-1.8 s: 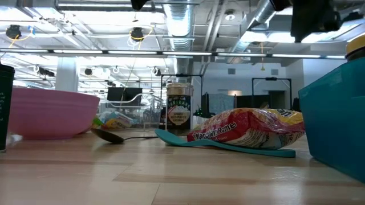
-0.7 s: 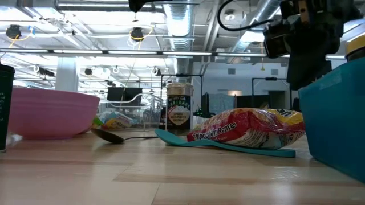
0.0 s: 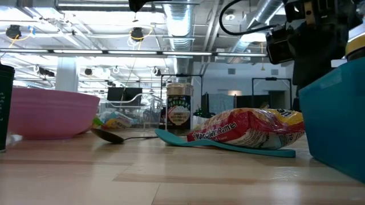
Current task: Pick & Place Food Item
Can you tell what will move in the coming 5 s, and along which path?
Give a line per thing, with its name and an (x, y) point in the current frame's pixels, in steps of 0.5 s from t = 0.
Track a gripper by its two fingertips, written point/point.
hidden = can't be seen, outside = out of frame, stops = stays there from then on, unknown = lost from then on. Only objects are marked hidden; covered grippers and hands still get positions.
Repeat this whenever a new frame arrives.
red ramen packet: (251, 129) (251, 129) (251, 129) (251, 129) (251, 128) (252, 126) (274, 83) (260, 44) (248, 31) (249, 30) (251, 28)
robot's left gripper: outside outside outside outside outside outside outside outside (186, 12)/outside (204, 16)/outside (210, 14)/outside
robot's right gripper: (296, 87)/(299, 96) (290, 83)/(296, 101) (293, 107)/(298, 124) (281, 118)/(287, 135) (285, 129)/(287, 134) (282, 123)/(282, 123) (268, 56)/(268, 56) (252, 13)/(252, 13) (241, 2)/(241, 2) outside outside

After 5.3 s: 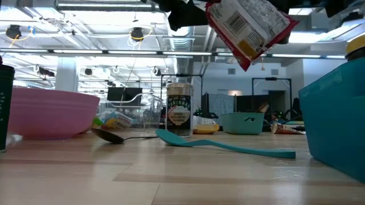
red ramen packet: (250, 27) (250, 28) (250, 28) (251, 27) (251, 27) (250, 25) (251, 26) (250, 28) (249, 29) (249, 26) (225, 15)
robot's left gripper: (217, 20)/outside (221, 12)/outside (221, 11)/outside (217, 20)/outside (218, 17)/(222, 1) (219, 12)/(221, 6) (220, 10)/(220, 9) (219, 10)/(219, 10) (220, 10)/(220, 10) (218, 7)/(218, 7) outside

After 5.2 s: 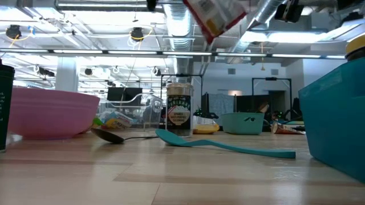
red ramen packet: (215, 10) (179, 23) (149, 43) (130, 55) (117, 74) (115, 87) (115, 96) (112, 104) (111, 106) stops
robot's left gripper: outside (164, 10)/(164, 10) (138, 29)/(138, 29) (119, 42)/(119, 42) (110, 58)/(110, 58) (110, 75)/(110, 75) (108, 84)/(108, 84) (102, 93)/(102, 94) (105, 91)/(104, 93) (103, 89)/(102, 94) (105, 87)/(105, 91)

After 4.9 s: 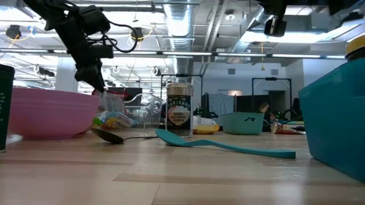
red ramen packet: (110, 106) (104, 110) stops
robot's left gripper: (104, 87)/(104, 91) (107, 82)/(107, 86) (111, 75)/(116, 75) (136, 51)/(139, 44) (142, 39)/(144, 31) (147, 23)/(148, 14) (148, 16)/(149, 6) stops
robot's right gripper: outside outside outside outside/(241, 2) (238, 4)/(238, 14) (239, 13)/(238, 22) (242, 35)/(242, 41) (232, 60)/(232, 62) (223, 91)/(222, 91) (220, 112)/(221, 112) (215, 110)/(218, 112)

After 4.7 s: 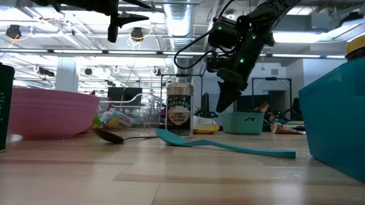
robot's right gripper: (218, 112)/(219, 111) (215, 110)/(218, 112) (215, 110)/(219, 112) (209, 107)/(213, 109) (207, 106)/(215, 110) (208, 127)/(215, 129) (204, 119)/(210, 120) (203, 118)/(210, 121) (203, 132)/(211, 133) (203, 132)/(208, 133) (206, 132)/(206, 132)

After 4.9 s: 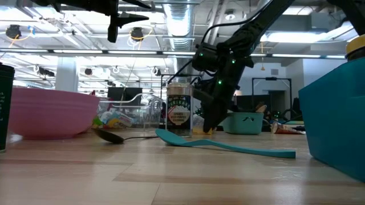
yellow ramen packet: (196, 125) (196, 122) (201, 109) (201, 85) (197, 71) (196, 68) (196, 67) (196, 67) (197, 67) (198, 66) (186, 75)
robot's left gripper: (150, 18)/(151, 9) (150, 18)/(151, 9) (150, 18)/(151, 9) (155, 21)/(156, 15) (165, 45)/(167, 41) (165, 52)/(170, 43) (175, 53)/(180, 47) (176, 55)/(181, 50) (177, 55)/(179, 53) (178, 54)/(178, 54) (177, 55)/(177, 55)
robot's right gripper: (205, 132)/(206, 132) (205, 117)/(205, 117) (204, 90)/(204, 90) (206, 67)/(206, 67) (204, 52)/(204, 52) (202, 48)/(202, 48) (201, 47)/(201, 47) (201, 47)/(201, 47) (201, 46)/(201, 46) (201, 46)/(201, 46) (203, 45)/(206, 52)

